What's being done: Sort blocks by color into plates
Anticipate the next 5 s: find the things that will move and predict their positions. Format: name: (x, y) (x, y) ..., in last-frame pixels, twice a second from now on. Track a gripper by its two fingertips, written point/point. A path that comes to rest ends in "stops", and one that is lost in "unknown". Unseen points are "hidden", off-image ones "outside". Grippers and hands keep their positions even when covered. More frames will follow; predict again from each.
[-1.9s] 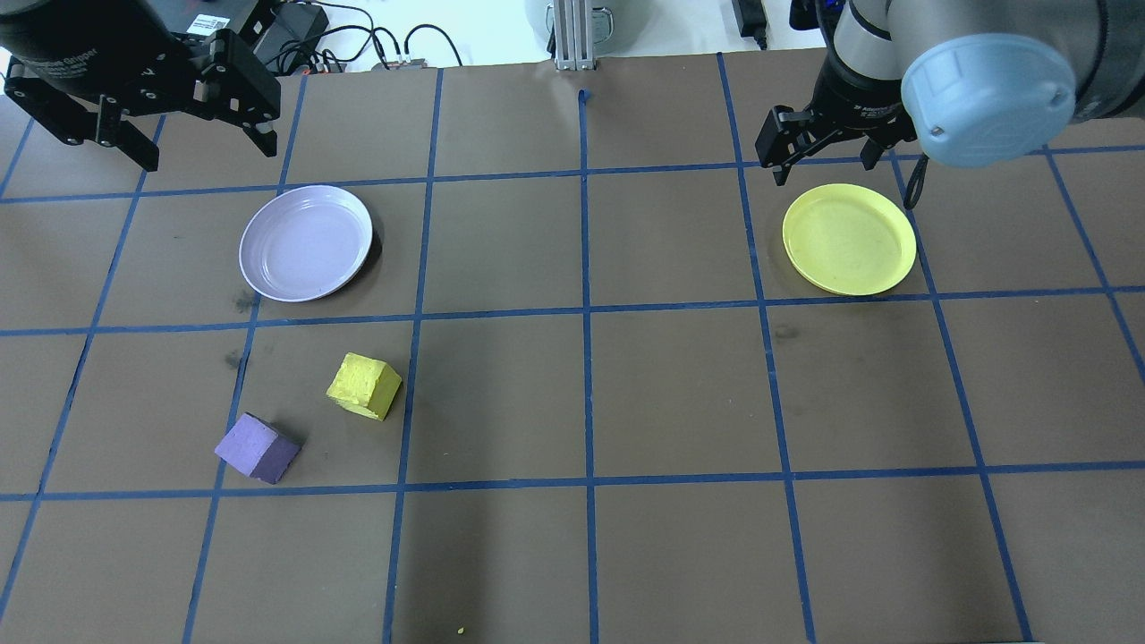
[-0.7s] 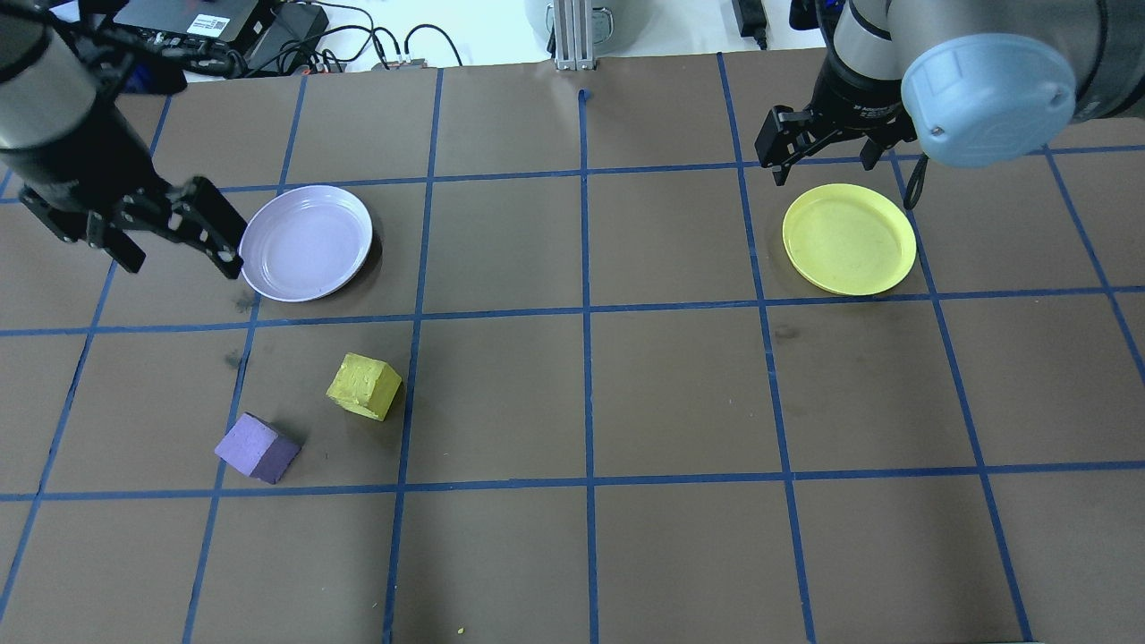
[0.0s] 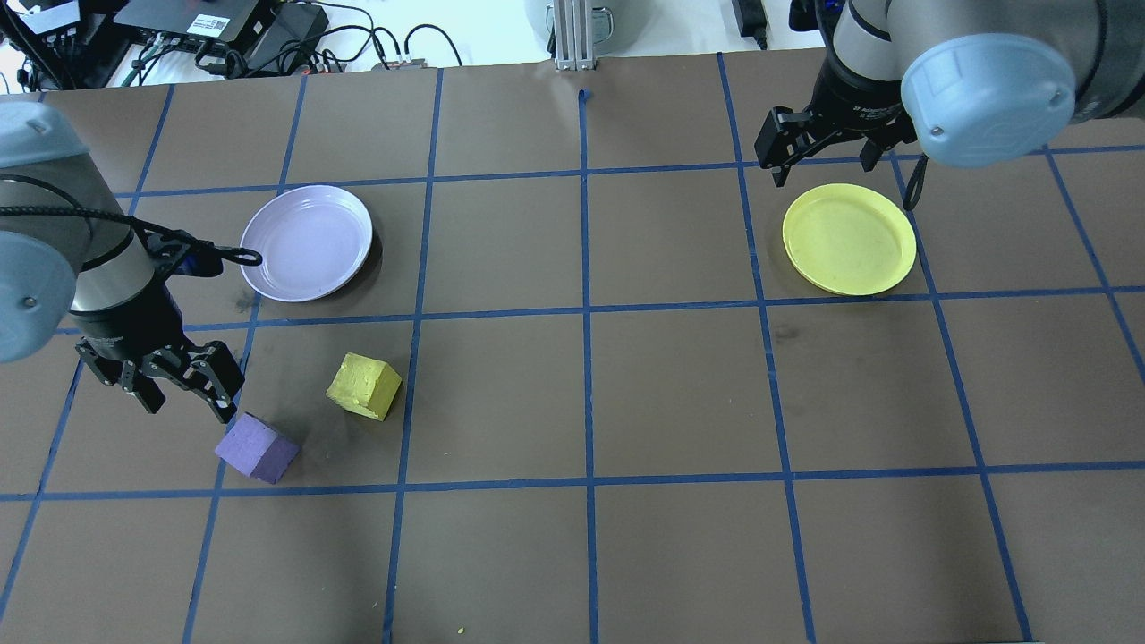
purple block: (258, 449) (258, 449) (258, 449) (258, 449) (258, 449) (258, 449) (260, 450) (258, 437) (238, 374) (231, 295) (254, 248)
robot's left gripper: (157, 405)/(224, 415) (164, 413)/(234, 424) (163, 424)/(230, 439) (199, 438)/(261, 449) (208, 432)/(268, 444) (219, 446)/(275, 457) (255, 463)/(257, 464) (255, 461)/(255, 461) (229, 387)/(229, 387) (229, 306)/(229, 306) (257, 258)/(257, 258)

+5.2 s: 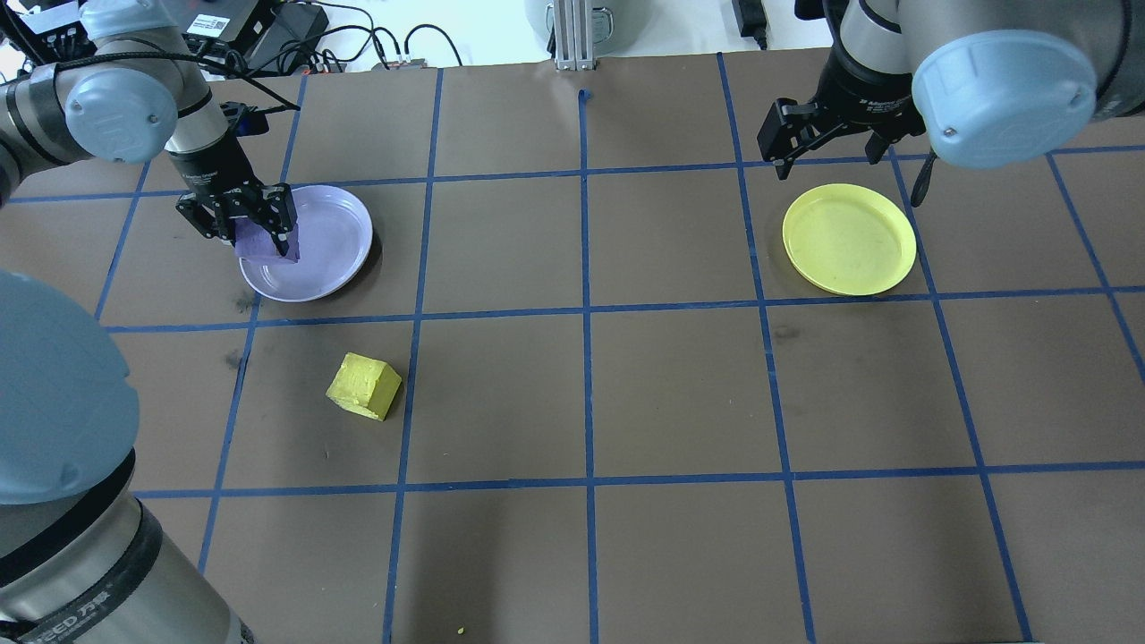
purple block: (267, 234) (276, 240) (283, 244) (286, 247) hidden hidden hidden hidden hidden hidden (286, 247)
yellow block: (363, 386) (363, 386) (363, 386) (363, 386) (363, 386) (363, 386) (363, 386) (363, 386) (383, 381) (470, 361) (600, 353)
robot's left gripper: (267, 253)/(268, 253) (242, 251)/(303, 247) (238, 243)/(300, 240) (252, 219)/(318, 220) (304, 307)/(358, 323) (319, 361)/(369, 380) (328, 373)/(378, 387) (361, 394)/(361, 394) (371, 394)/(371, 394) (470, 361)/(470, 361) (615, 363)/(615, 363)

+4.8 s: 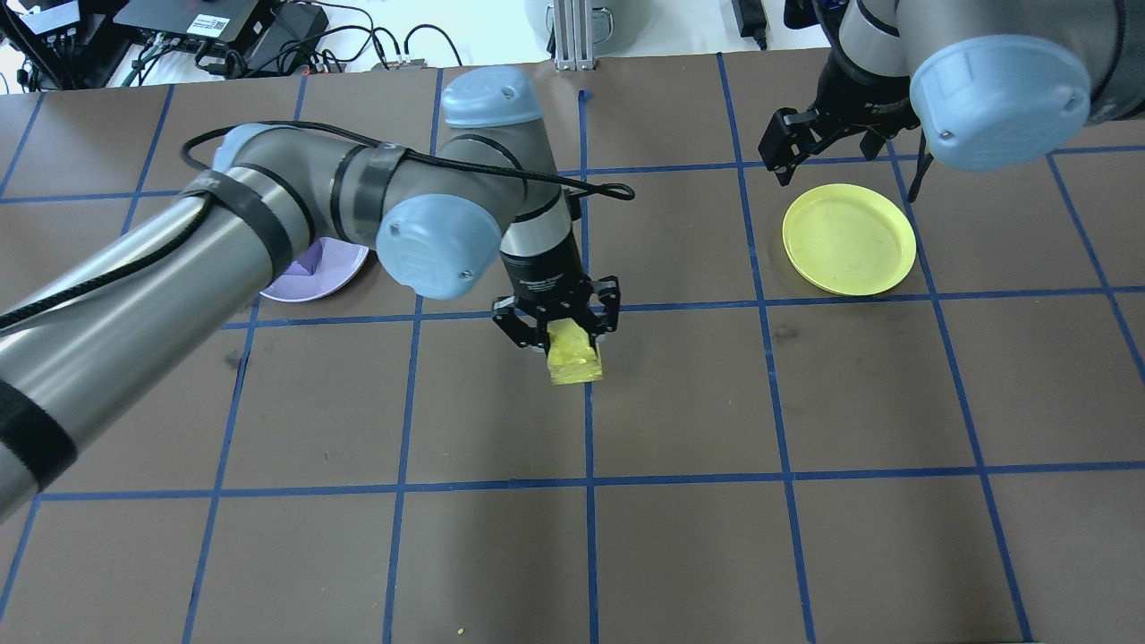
yellow block: (574, 351) (658, 360) (647, 356) (632, 376) stops
robot's left gripper: (577, 361)/(577, 361) (663, 370)/(663, 370) (651, 368)/(651, 368) (612, 388)/(657, 386) (604, 376)/(662, 373) (584, 350)/(643, 345) (448, 283)/(510, 272) (316, 198)/(402, 191) (262, 137)/(362, 128) (289, 131)/(393, 126) (285, 128)/(392, 125)
robot's right gripper: (783, 177)/(864, 155) (784, 177)/(865, 154) (785, 176)/(866, 154) (789, 176)/(869, 154) (795, 174)/(876, 153) (795, 174)/(876, 153) (785, 174)/(866, 157) (733, 240)/(813, 238) (648, 305)/(722, 302) (617, 331)/(686, 330) (600, 341)/(668, 343)

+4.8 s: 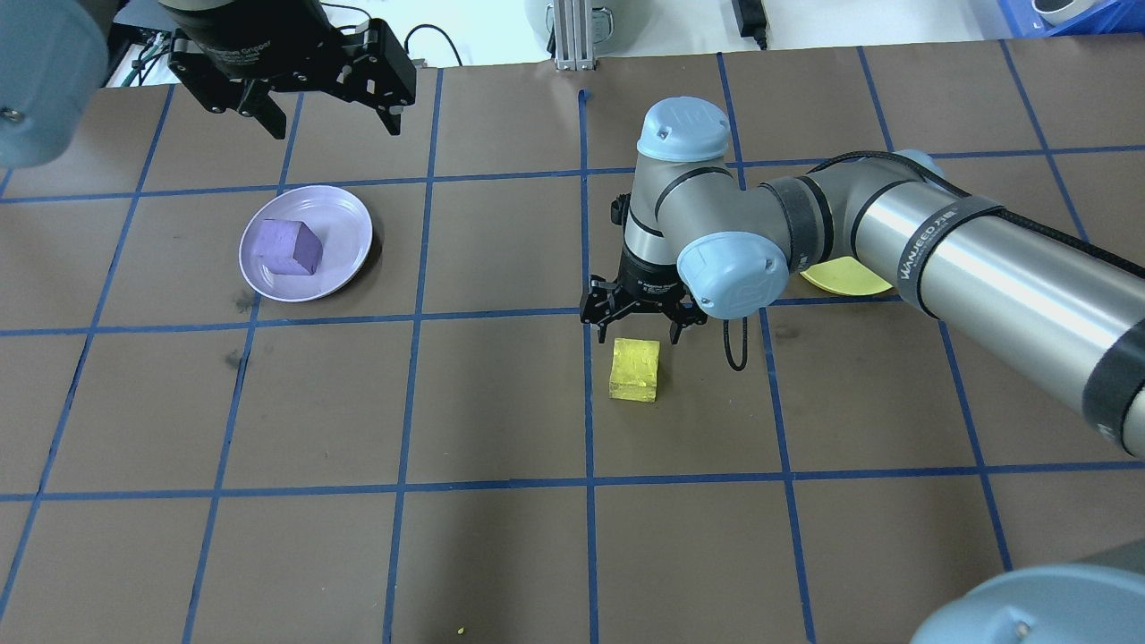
yellow block: (635, 368) (635, 368) (638, 370) (639, 342) (708, 265) (797, 197) (864, 196) (856, 211) (828, 215) stops
robot's right gripper: (602, 338)/(670, 339) (603, 351)/(661, 352) (634, 368)/(634, 368) (635, 348)/(635, 348) (691, 245)/(691, 245) (806, 188)/(806, 188) (861, 190)/(865, 190) (826, 204)/(892, 198) (827, 194)/(894, 188) (845, 162)/(921, 158) (814, 145)/(902, 146)

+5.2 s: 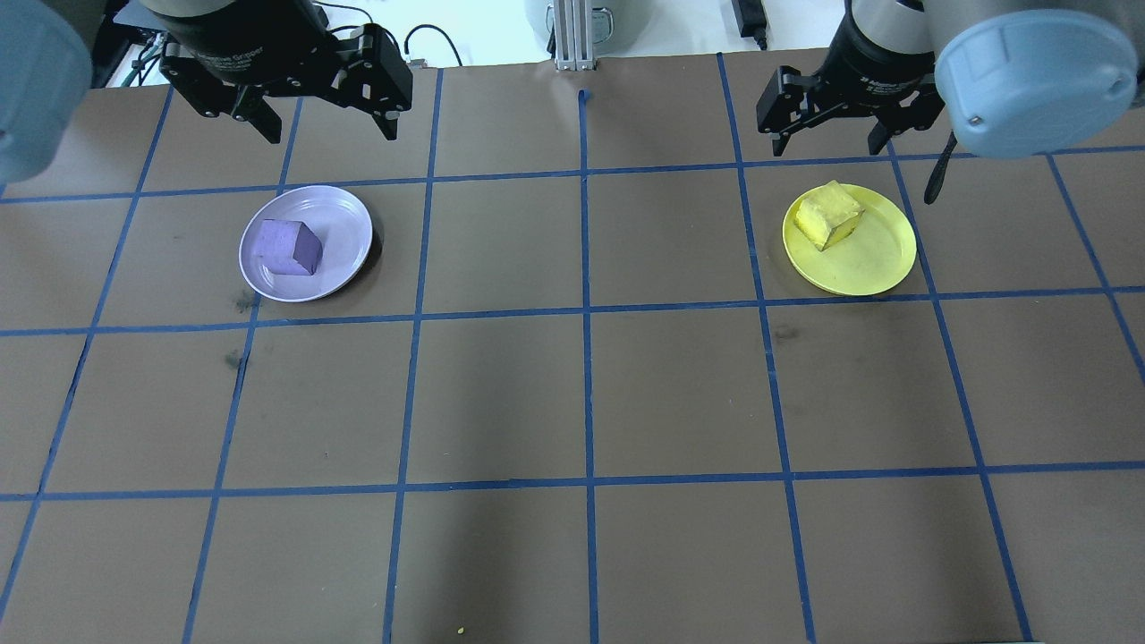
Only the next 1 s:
robot's right gripper: (779, 147)/(869, 148) (762, 172)/(853, 169) (761, 171)/(853, 168)

